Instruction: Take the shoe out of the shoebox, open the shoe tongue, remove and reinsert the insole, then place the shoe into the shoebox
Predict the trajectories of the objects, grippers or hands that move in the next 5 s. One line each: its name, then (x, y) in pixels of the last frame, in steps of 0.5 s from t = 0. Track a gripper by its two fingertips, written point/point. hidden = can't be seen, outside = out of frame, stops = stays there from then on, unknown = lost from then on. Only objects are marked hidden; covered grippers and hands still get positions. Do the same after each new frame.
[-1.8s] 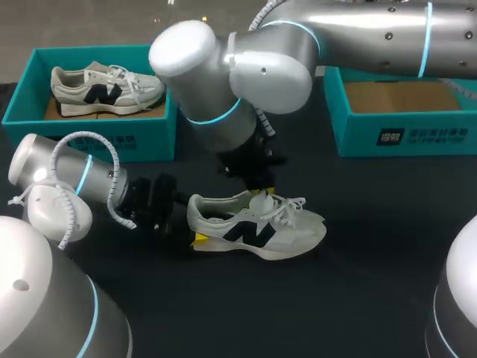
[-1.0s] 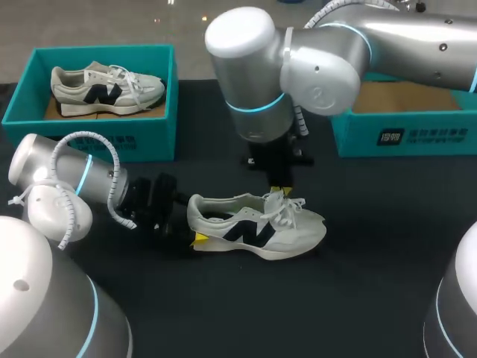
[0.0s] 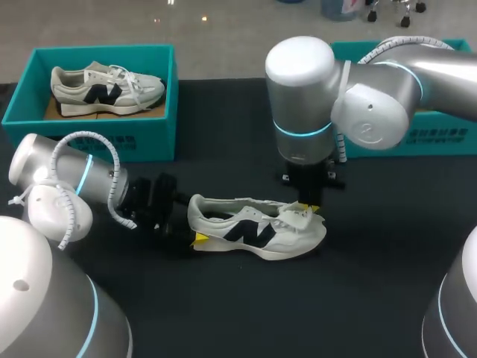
right gripper: (307, 211)/(312, 212) (288, 200)/(322, 206) (267, 184)/(315, 195) (256, 180)/(305, 184) (252, 189)/(291, 181) (246, 199)/(271, 182) (241, 209)/(251, 183) (232, 209)/(244, 188) (223, 218)/(236, 198) (229, 224)/(238, 208) (232, 228)/(239, 215)

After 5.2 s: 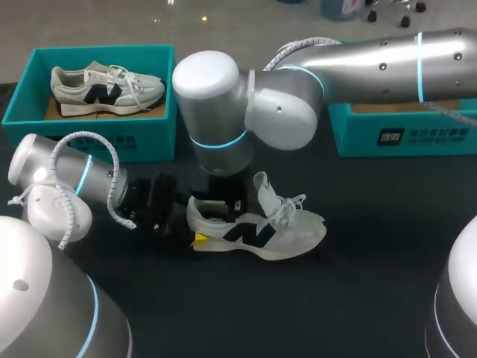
black insole: (256, 232) (256, 232) (256, 232) (256, 232) (256, 232) (256, 229) (256, 225) (255, 221) (252, 217) (247, 215) (244, 213)
right gripper: (233, 230)/(239, 217) (233, 233)/(240, 221) (233, 236)/(240, 224) (233, 238)/(240, 227) (235, 234)/(240, 227) (241, 226)/(244, 223) (245, 219)/(247, 218) (248, 212)/(250, 213) (244, 206)/(246, 208) (238, 202)/(240, 204) (234, 200)/(235, 200)

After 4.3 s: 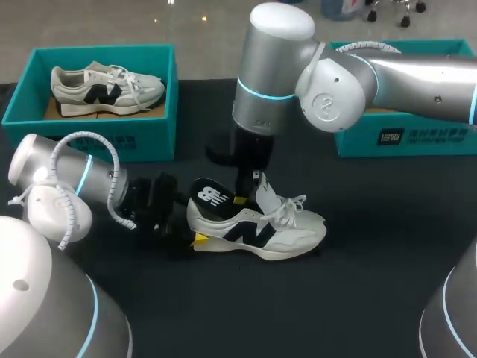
black insole: (249, 216) (245, 214) (241, 212) (238, 210) (236, 211) (231, 204) (222, 184) (216, 161) (210, 143) (212, 130) (215, 96)
right gripper: (239, 203)/(241, 206) (236, 201)/(237, 202) (232, 199)/(233, 197) (229, 197)/(228, 193) (230, 202)/(229, 197) (227, 197)/(227, 192) (220, 177)/(221, 172) (214, 155)/(215, 149) (209, 137)/(211, 131) (211, 123)/(213, 118) (215, 88)/(217, 84)

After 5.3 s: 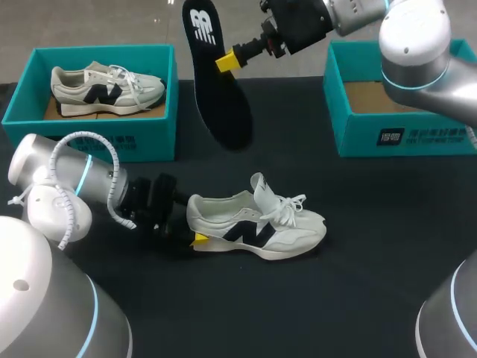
black insole: (217, 76) (227, 71) (238, 66) (256, 63) (287, 62) (309, 75) (329, 89) (337, 100) (336, 109) (332, 114) (332, 114)
right gripper: (218, 66)/(220, 64) (228, 61)/(229, 59) (237, 56)/(238, 54) (255, 52)/(257, 50) (288, 48)/(289, 48) (310, 62)/(311, 61) (330, 78)/(332, 75) (339, 89)/(340, 87) (339, 98)/(341, 96) (337, 104)/(338, 101) (337, 104)/(338, 101)

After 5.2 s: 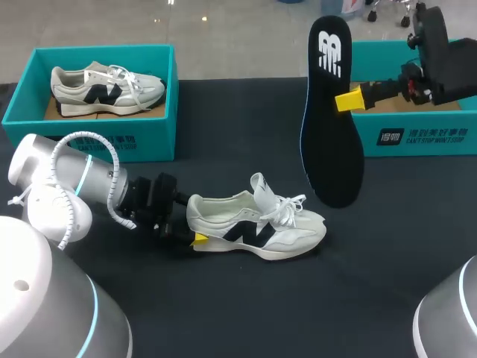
left gripper: (206, 239)/(206, 210) (205, 243)/(206, 207) (200, 241)/(202, 204) (194, 237)/(197, 201) (189, 230)/(194, 198) (192, 226)/(201, 193) (192, 225)/(201, 192) (195, 225)/(202, 191) (195, 224)/(203, 190) (205, 220)/(214, 187) (218, 214)/(227, 183)

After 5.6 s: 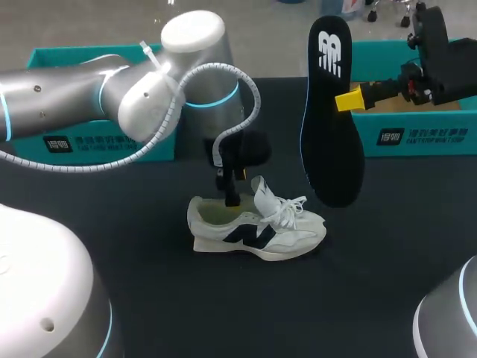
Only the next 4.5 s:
white sneaker: (256, 227) (256, 227) (256, 227) (256, 227) (254, 226) (251, 224) (239, 213) (233, 208) (241, 199) (249, 196)
left gripper: (233, 208)/(242, 179) (241, 210)/(246, 192) (241, 211)/(246, 202) (240, 210)/(244, 205) (238, 209)/(242, 205) (234, 200)/(238, 197) (237, 187)/(242, 185) (239, 184)/(245, 183) (248, 178)/(253, 177) (257, 177)/(262, 177)

